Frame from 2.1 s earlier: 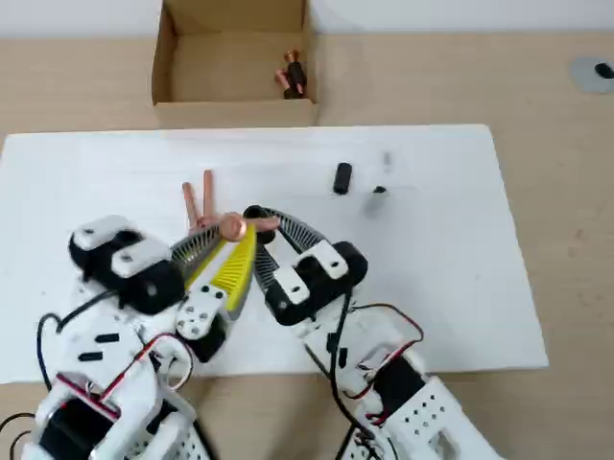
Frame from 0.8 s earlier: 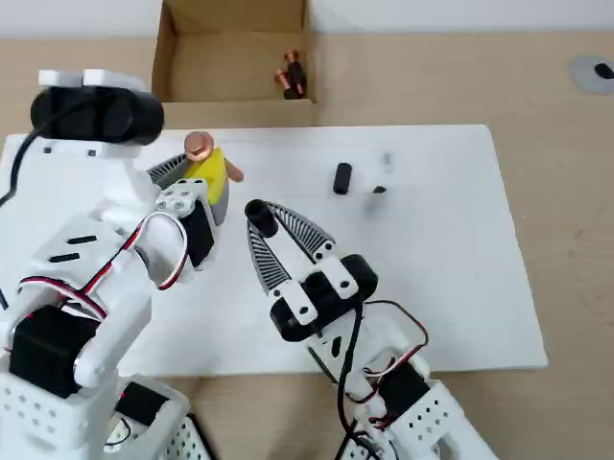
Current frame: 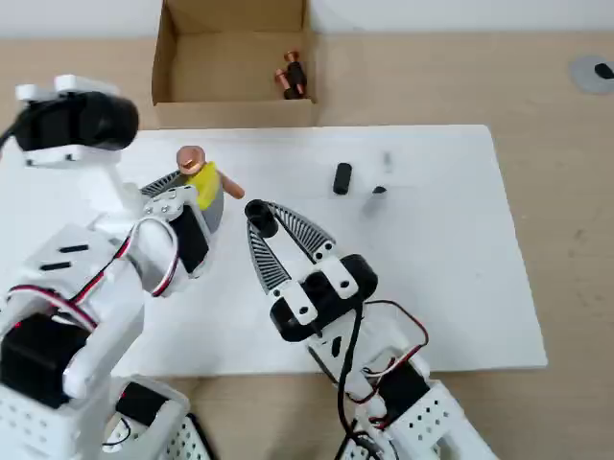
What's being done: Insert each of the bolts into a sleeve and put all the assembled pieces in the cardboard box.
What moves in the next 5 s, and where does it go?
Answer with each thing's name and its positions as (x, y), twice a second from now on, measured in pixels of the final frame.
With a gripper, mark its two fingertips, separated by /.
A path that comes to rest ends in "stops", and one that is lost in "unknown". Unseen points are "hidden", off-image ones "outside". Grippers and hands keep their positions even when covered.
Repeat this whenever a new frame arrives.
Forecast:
copper bolt: (214, 175) (234, 181) (235, 186) (235, 188) stops
left gripper: (190, 168)/(212, 162) (211, 174)/(233, 170) (211, 179)/(233, 174) (211, 181)/(233, 175) (216, 186)/(236, 183) (210, 180)/(242, 173) (216, 187)/(255, 180) (227, 197)/(271, 191) (237, 208)/(287, 202) (237, 200)/(269, 196) (236, 191)/(252, 190)

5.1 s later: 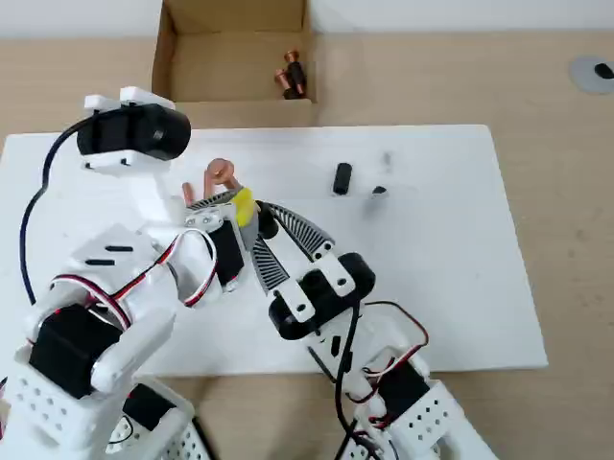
copper bolt: (239, 191) (241, 190) (264, 211) (269, 156) (274, 101) (279, 46) hidden hidden hidden (272, 81) (272, 81)
black sleeve: (264, 219) (264, 220) (268, 218) (272, 163) (276, 107) (280, 51) hidden hidden hidden (275, 90) (275, 90)
left gripper: (236, 190)/(248, 189) (238, 192)/(249, 190) (253, 194)/(263, 194) (205, 196)/(215, 196) (157, 199)/(167, 198) (109, 201)/(119, 200) (113, 201)/(123, 200) (117, 200)/(128, 199) (120, 187)/(131, 186) (121, 165)/(132, 163) (165, 173)/(151, 177)
right gripper: (250, 220)/(269, 202) (251, 220)/(269, 202) (257, 217)/(273, 200) (260, 160)/(279, 146) (263, 104)/(286, 91) (266, 48)/(292, 36) (262, 57)/(289, 47) (259, 65)/(287, 57) (263, 74)/(292, 67) (272, 82)/(301, 77) (326, 91)/(353, 88)

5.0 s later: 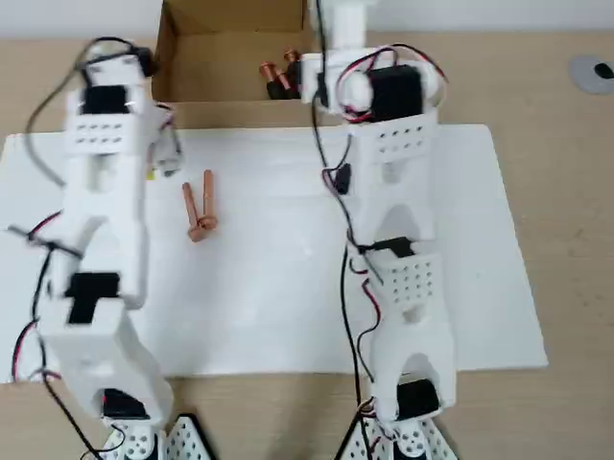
copper bolt: (193, 213) (193, 213) (192, 215) (188, 168) (176, 231) (181, 254) (179, 268) (178, 274) stops
left gripper: (165, 173)/(151, 177) (198, 208)/(180, 210) (197, 216)/(186, 216) (195, 167)/(182, 168) (176, 226)/(180, 241) (173, 250)/(176, 264) (177, 261)/(180, 273) (180, 254)/(174, 268) (183, 236)/(160, 254) (180, 263)/(159, 282) (178, 288)/(161, 307)
right gripper: (326, 91)/(353, 88) (374, 93)/(401, 93) (380, 93)/(407, 94) (378, 95)/(405, 95) (378, 95)/(405, 95) (372, 100)/(399, 100) stops

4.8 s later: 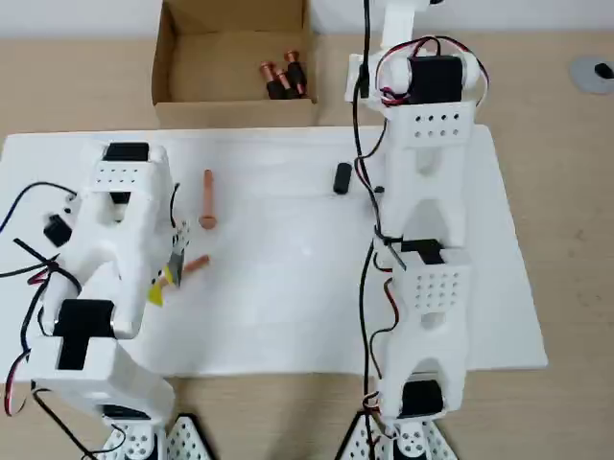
copper bolt: (178, 275) (178, 273) (173, 225) (173, 220) (173, 215) (172, 217) (171, 220) (170, 223) (158, 172) (145, 137) (138, 175)
left gripper: (178, 287)/(160, 306) (178, 282)/(162, 302) (171, 262)/(160, 284) (164, 236)/(152, 258) (156, 210)/(144, 233) (154, 204)/(143, 226) (156, 208)/(146, 228) (158, 212)/(149, 228) (153, 160)/(142, 171) (142, 122)/(142, 127) (130, 160)/(149, 159)
right gripper: (372, 100)/(399, 100) (372, 100)/(399, 100) (372, 100)/(399, 100) (370, 105)/(397, 105) (367, 111)/(394, 111) (366, 113)/(393, 113) (366, 113)/(393, 113) (366, 113)/(393, 113) (353, 114)/(384, 112) (328, 130)/(370, 125) (315, 156)/(363, 151)

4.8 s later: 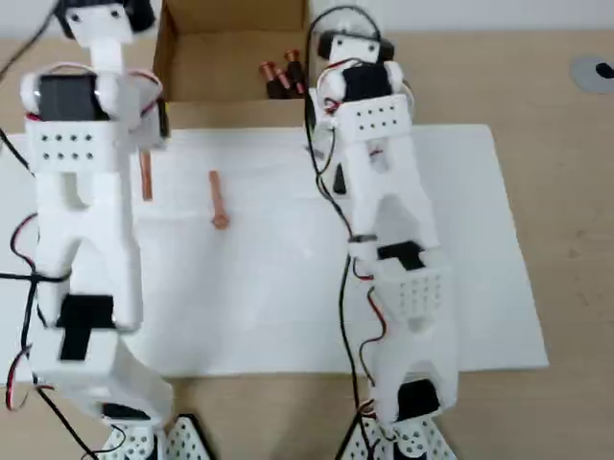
copper bolt: (145, 165) (127, 190) (121, 199) (121, 199) (121, 199) (116, 198) (109, 197) (108, 198) (133, 204) (159, 211) (183, 220)
black sleeve: (342, 178) (342, 178) (342, 178) (341, 173) (339, 166) (334, 162) (326, 162) (314, 168) (288, 203) (261, 237) (245, 252)
left gripper: (137, 146)/(153, 146) (120, 182)/(142, 180) (112, 192)/(135, 190) (111, 192)/(134, 190) (111, 192)/(134, 190) (105, 189)/(129, 187) (93, 185)/(119, 182) (88, 182)/(115, 179) (107, 188)/(137, 184) (127, 194)/(158, 188) (151, 202)/(183, 197)
right gripper: (311, 151)/(363, 146) (321, 163)/(364, 158) (325, 176)/(358, 172) (326, 173)/(354, 170) (328, 166)/(351, 164) (324, 163)/(345, 160) (316, 164)/(337, 157) (304, 172)/(326, 162) (278, 207)/(298, 195) (251, 243)/(271, 227) (234, 258)/(255, 240)

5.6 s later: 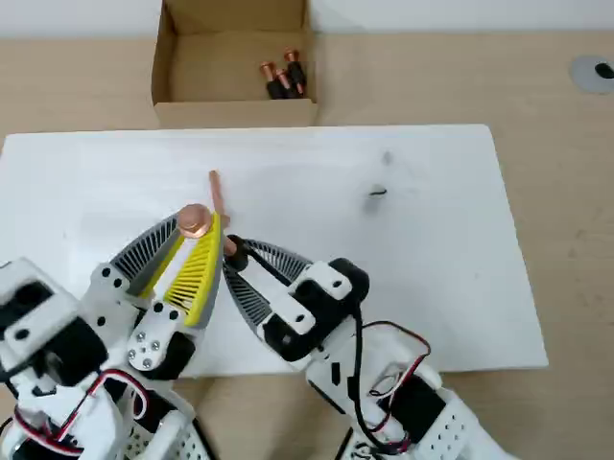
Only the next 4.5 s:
copper bolt: (211, 234) (216, 244) (212, 231) (215, 227) (221, 224) (227, 231) (230, 237) (231, 243) (240, 248) (293, 202)
black sleeve: (235, 253) (235, 253) (234, 253) (236, 253) (236, 254) (238, 255) (238, 255) (238, 256) (242, 253) (294, 205)
left gripper: (184, 213)/(216, 213) (190, 220)/(223, 220) (184, 205)/(216, 205) (189, 200)/(221, 200) (197, 195)/(228, 197) (206, 205)/(235, 206) (209, 205)/(245, 212) (211, 202)/(257, 217) (194, 195)/(248, 210) (165, 201)/(191, 209)
right gripper: (224, 261)/(245, 240) (224, 261)/(245, 240) (223, 260)/(245, 240) (225, 260)/(245, 239) (226, 261)/(245, 239) (228, 262)/(246, 240) (228, 263)/(247, 241) (228, 263)/(247, 241) (232, 259)/(251, 238) (278, 205)/(304, 188)

